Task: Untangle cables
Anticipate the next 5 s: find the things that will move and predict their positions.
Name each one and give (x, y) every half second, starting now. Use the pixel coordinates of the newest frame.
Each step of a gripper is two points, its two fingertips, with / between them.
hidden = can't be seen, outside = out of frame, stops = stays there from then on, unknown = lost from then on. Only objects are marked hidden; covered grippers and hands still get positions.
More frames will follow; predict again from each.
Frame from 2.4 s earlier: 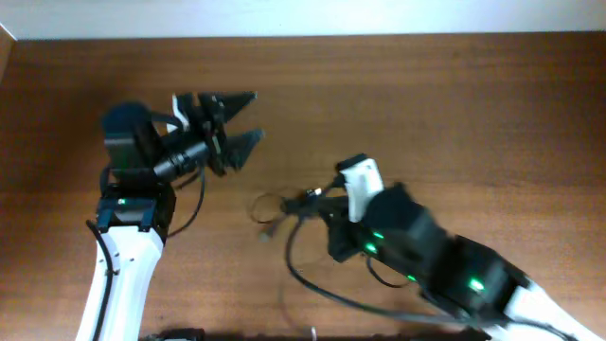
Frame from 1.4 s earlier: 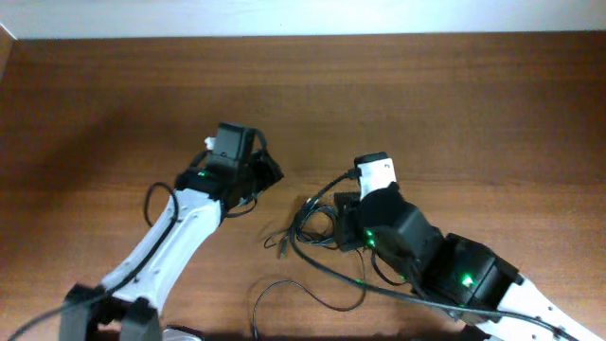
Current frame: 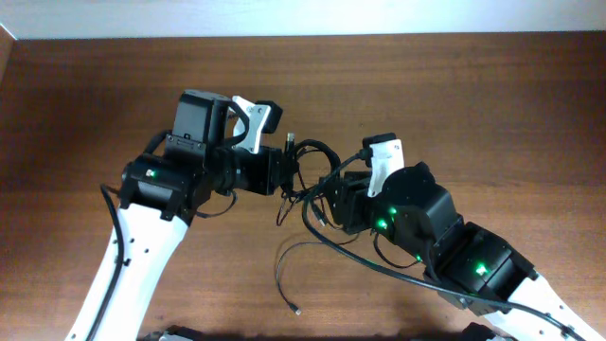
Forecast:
long black cable: (309, 173) (299, 157) (303, 163) (297, 165) (293, 150) (288, 135) (288, 129) (322, 107) (331, 128) (327, 151) (322, 173)
black USB cable: (309, 172) (299, 155) (303, 161) (297, 164) (293, 152) (288, 140) (294, 136) (324, 109) (329, 133) (321, 156) (314, 180)
thin black cable: (307, 224) (299, 211) (301, 210) (300, 208) (299, 197) (298, 185) (298, 144) (324, 117) (334, 137) (327, 157) (320, 177)
robot's left gripper: (295, 167)/(296, 167) (285, 152)/(286, 152) (280, 152)/(284, 152) (273, 174)/(273, 174) (253, 153)/(253, 153) (274, 151)/(274, 151) (255, 146)/(255, 146) (304, 107)/(304, 107) (308, 105)/(308, 105) (291, 119)/(291, 119) (305, 161)/(321, 159)
robot's right gripper: (322, 181)/(344, 175) (311, 176)/(331, 173) (314, 175)/(314, 175) (309, 173)/(309, 173) (313, 201)/(330, 196) (289, 161)/(302, 164) (315, 128)/(315, 128) (317, 149)/(317, 149) (343, 138)/(371, 116) (336, 160)/(351, 138) (404, 155)/(442, 154)

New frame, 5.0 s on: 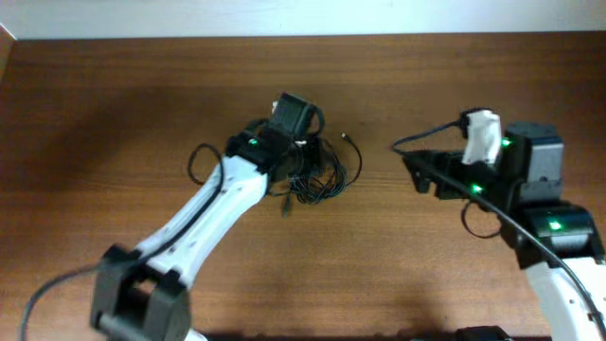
long black cable: (322, 173) (327, 165) (329, 165) (350, 135) (366, 132) (347, 162) (329, 128) (338, 133) (374, 137) (399, 149) (409, 157)
black USB cable: (314, 180) (321, 172) (323, 170) (349, 138) (371, 137) (351, 168) (326, 163) (340, 173) (388, 158) (400, 163) (406, 169)
thin black cable: (320, 177) (326, 168) (327, 168) (359, 155) (362, 159) (360, 189) (343, 191) (340, 178) (384, 169) (394, 178) (396, 186)
robot's left gripper: (305, 161)/(321, 159) (312, 202)/(325, 207) (317, 196)/(317, 196) (338, 151)/(338, 151) (315, 137)/(315, 137) (250, 141)/(250, 141) (325, 78)/(325, 78) (315, 52)/(315, 52) (283, 115)/(329, 116) (329, 139)/(358, 165) (389, 175)/(389, 175)
robot's right gripper: (404, 155)/(442, 154) (420, 162)/(458, 165) (420, 166)/(458, 170) (379, 159)/(395, 162) (386, 146)/(386, 146) (426, 128)/(426, 128) (401, 146)/(417, 159) (326, 197)/(329, 192) (379, 146)/(380, 146) (388, 132)/(388, 132) (393, 140)/(393, 140)

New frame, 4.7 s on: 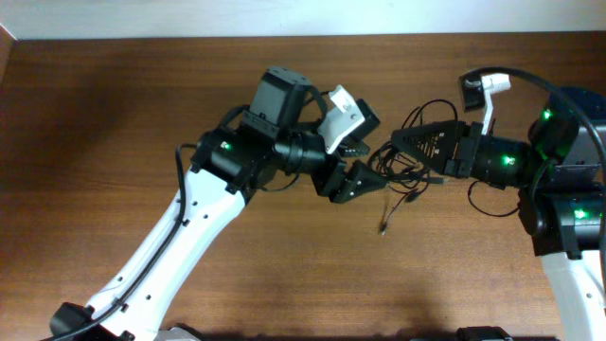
long black cable: (409, 153) (408, 158) (400, 154) (369, 135) (320, 137) (322, 142) (344, 114) (378, 107) (403, 110) (382, 132) (372, 143)
black USB cable: (405, 165) (405, 170) (396, 163) (362, 140) (316, 141) (318, 146) (346, 127) (376, 115) (398, 113) (382, 140) (372, 150)
thin black cable: (399, 182) (394, 187) (385, 178) (350, 157) (331, 164) (333, 173) (351, 139) (383, 134) (405, 138) (380, 156) (371, 167)
robot's left gripper: (366, 152)/(383, 182) (365, 163)/(374, 175) (371, 143)/(383, 165) (333, 125)/(333, 125) (304, 109)/(304, 109) (305, 110)/(305, 110) (304, 109)/(304, 109) (369, 148)/(369, 148) (375, 141)/(375, 141) (369, 136)/(369, 136) (349, 145)/(349, 145)
robot's right gripper: (394, 136)/(394, 136) (393, 141)/(393, 141) (392, 141)/(392, 141) (435, 157)/(435, 157) (393, 137)/(422, 128) (309, 133)/(323, 133) (330, 109)/(330, 109) (378, 63)/(378, 63) (427, 42)/(428, 42) (408, 115)/(436, 128) (408, 199)/(436, 192)

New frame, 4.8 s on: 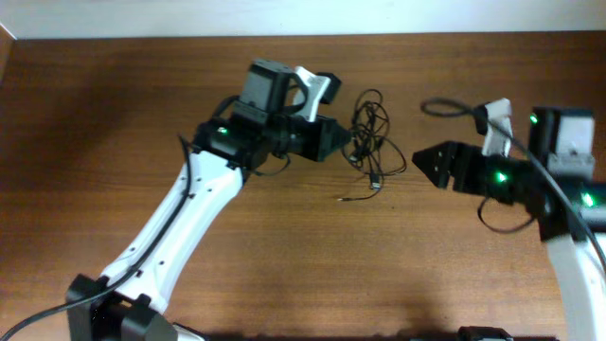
long black cable: (370, 137) (375, 152) (374, 142) (381, 156) (360, 185) (371, 178) (371, 181) (372, 183) (367, 183) (364, 181) (364, 187)
black USB cable: (370, 144) (375, 158) (375, 150) (386, 169) (369, 184) (376, 185) (374, 187) (374, 189) (369, 189) (366, 188) (366, 193)
thin black cable: (372, 161) (368, 175) (361, 177) (376, 192) (361, 207) (356, 196) (354, 202) (356, 207) (346, 203) (344, 202) (354, 218)
robot's left gripper: (354, 139)/(354, 139) (347, 156)/(347, 156) (341, 159)/(342, 159) (343, 173)/(343, 173) (346, 172)/(346, 172) (350, 171)/(350, 171) (350, 173)/(350, 173) (349, 171)/(349, 171) (349, 171)/(349, 171) (349, 171)/(349, 171) (323, 154)/(323, 154)
robot's right gripper: (413, 155)/(438, 161) (385, 178)/(414, 165) (373, 142)/(374, 142) (407, 137)/(407, 137) (400, 167)/(450, 168) (402, 175)/(433, 174) (401, 175)/(401, 175) (358, 186)/(359, 185) (413, 192)/(440, 189) (380, 193)/(405, 191) (393, 218)/(394, 218)

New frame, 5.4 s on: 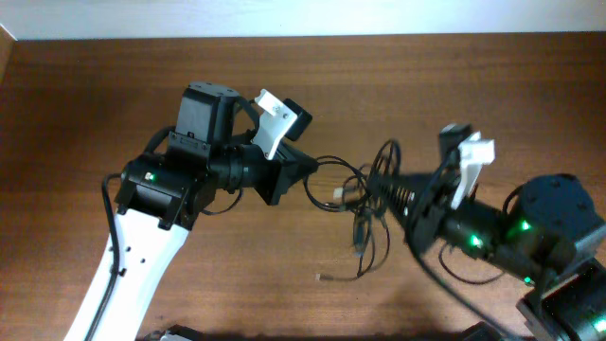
long black cable: (365, 191) (338, 214) (334, 193) (298, 143) (251, 135) (232, 140) (216, 142) (189, 128) (189, 126) (203, 120) (226, 112)
black USB cable: (366, 197) (334, 221) (328, 205) (363, 175) (324, 173) (295, 190) (275, 185) (270, 172) (270, 170) (317, 162) (397, 152)
thin black cable: (362, 231) (341, 228) (334, 216) (356, 207) (345, 190) (331, 192) (329, 183) (325, 177) (321, 176) (347, 180) (391, 187)
robot's left gripper: (317, 166)/(317, 166) (340, 204)/(340, 204) (344, 136)/(344, 136) (316, 83)/(316, 83) (171, 72)/(171, 72) (164, 62)/(164, 62) (149, 72)/(149, 72) (116, 63)/(116, 63) stops
robot's right gripper: (371, 178)/(372, 178) (412, 133)/(423, 137) (396, 186)/(430, 178) (353, 147)/(396, 155) (412, 140)/(451, 153) (276, 202)/(294, 163) (340, 151)/(364, 151) (374, 164)/(402, 167) (278, 187)/(301, 168) (318, 168)/(346, 147) (306, 158)/(306, 158)

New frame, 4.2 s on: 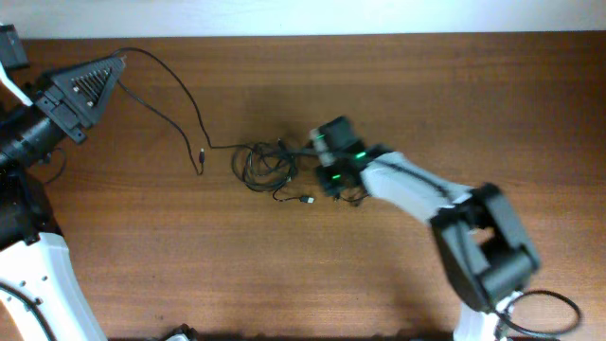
long black cable: (189, 125) (212, 117) (235, 108) (190, 139) (103, 130) (128, 112) stops
black USB cable: (270, 169) (349, 158) (429, 148) (483, 160) (469, 159) (446, 161) (406, 159) (399, 159) (399, 159) (385, 153) (368, 146)
thin black cable: (320, 175) (364, 183) (409, 190) (438, 198) (435, 200) (427, 204) (409, 208) (405, 208) (405, 208) (395, 210) (383, 212)
robot's left gripper: (122, 63)/(122, 63) (120, 63)/(120, 63) (115, 60)/(115, 60) (20, 124)/(20, 124) outside (66, 95)/(105, 72) (129, 86)/(160, 83) (245, 122)/(289, 132) (332, 171)/(373, 193) (391, 184)/(410, 187) (388, 184)/(400, 184)
robot's right gripper: (331, 172)/(331, 172) (267, 182)/(291, 151) (400, 138)/(400, 138) (519, 169)/(520, 170) (471, 162)/(471, 162) (440, 173)/(441, 173) (399, 154)/(442, 145) (491, 161)/(546, 171) (504, 186)/(561, 203) (497, 193)/(552, 210) (497, 194)/(552, 211)

